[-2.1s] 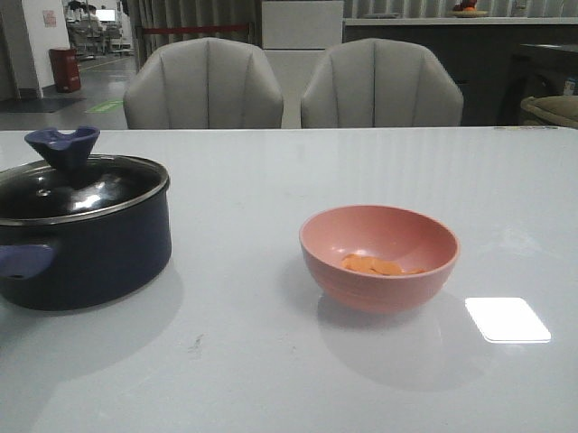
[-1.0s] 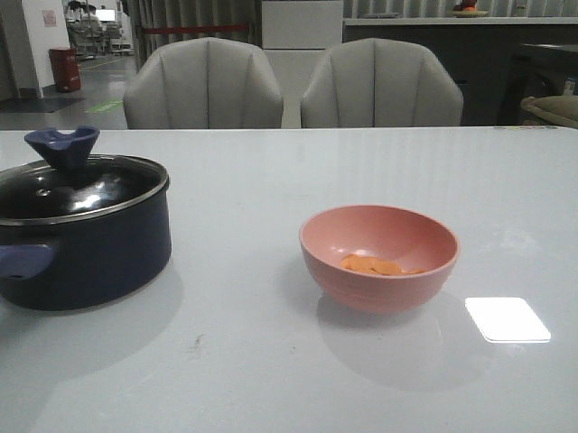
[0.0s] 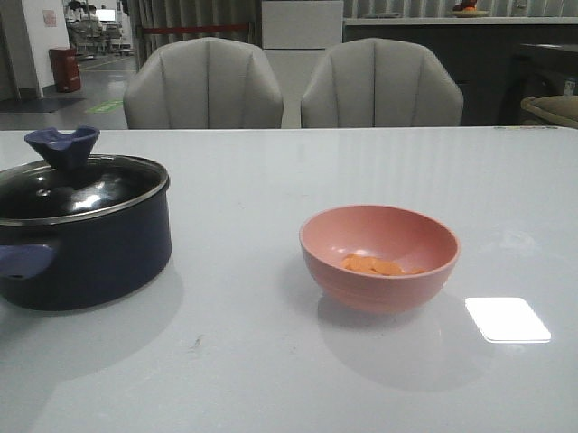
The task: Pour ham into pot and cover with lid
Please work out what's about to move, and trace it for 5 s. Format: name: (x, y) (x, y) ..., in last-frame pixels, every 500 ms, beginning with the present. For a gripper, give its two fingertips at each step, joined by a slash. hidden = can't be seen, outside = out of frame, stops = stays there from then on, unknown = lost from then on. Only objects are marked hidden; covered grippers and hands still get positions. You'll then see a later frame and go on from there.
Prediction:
glass lid with blue knob: (72, 183) (72, 183) (72, 183) (72, 183) (72, 183) (72, 183) (72, 180) (33, 136) hidden hidden hidden
left gripper: outside outside outside (0, 70)/(69, 69) (4, 100)/(92, 103) (13, 141)/(111, 148) (22, 155)/(108, 161) (10, 113)/(53, 117) outside outside outside

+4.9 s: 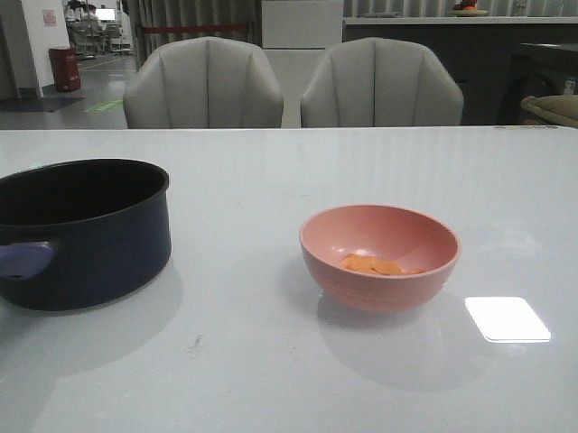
pink bowl: (379, 258) (379, 258) (379, 258) (379, 258) (379, 258) (379, 258) (379, 258) (379, 258) (372, 241) (297, 184) (124, 71)
orange ham slices: (378, 266) (378, 266) (378, 266) (378, 266) (378, 266) (378, 266) (378, 266) (378, 266) (369, 250) (295, 197) (125, 92)
right gripper: outside outside outside outside outside outside outside (444, 216)/(500, 219) (424, 226)/(460, 229) (344, 185)/(365, 188) (181, 65)/(202, 70)

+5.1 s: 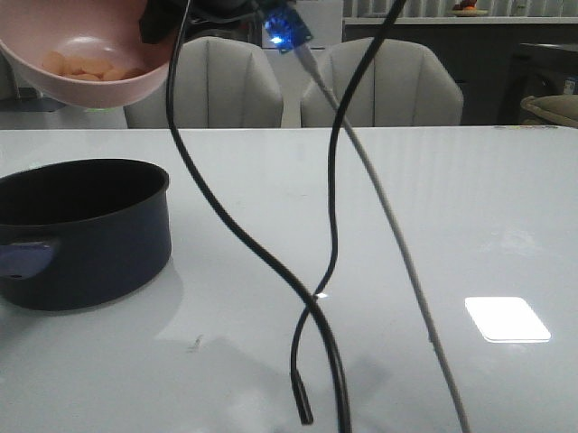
pink bowl: (88, 47) (71, 40) (54, 67) (45, 90) (181, 123) (358, 159) (401, 223) (405, 243) stops
orange ham slices: (89, 69) (77, 92) (88, 132) hidden hidden hidden hidden hidden hidden hidden hidden
right gripper: (147, 40)/(167, 45) (79, 47)/(99, 54) (56, 95)/(76, 100) (29, 83)/(49, 89) (182, 112)/(202, 117) (387, 153)/(408, 156) (432, 211)/(455, 212) (445, 147)/(493, 149) outside outside outside

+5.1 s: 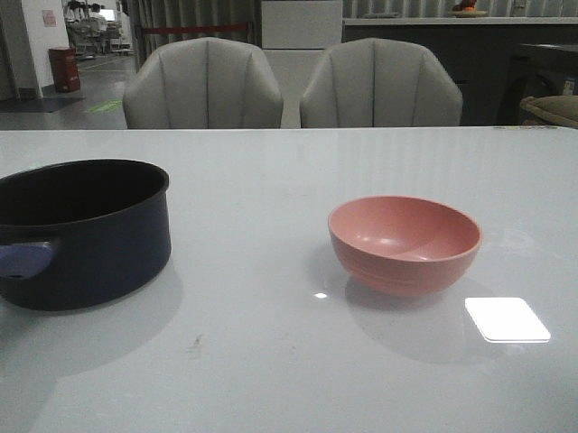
glass lid with blue knob: hidden hidden hidden hidden hidden hidden hidden (29, 124) (50, 149) (68, 171) (70, 178)
left gripper: outside outside outside outside outside outside outside (0, 105)/(49, 112) (9, 128)/(73, 137) (21, 151)/(94, 161) (27, 159)/(100, 169)

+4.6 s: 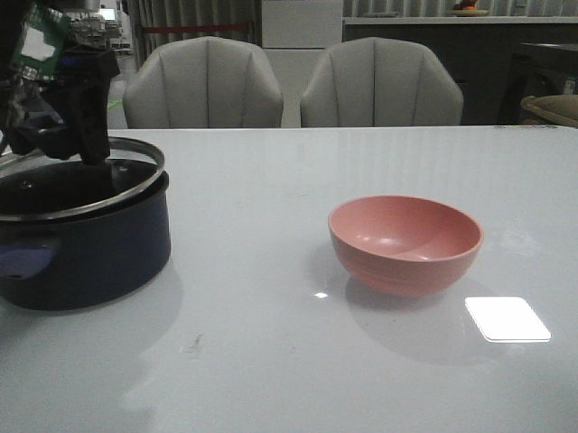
left gripper: (23, 153)/(96, 163) (28, 160)/(102, 170) (30, 163)/(104, 172) (30, 163)/(104, 172) (27, 151)/(102, 162) (24, 139)/(100, 151) (22, 126)/(98, 141) outside outside outside outside

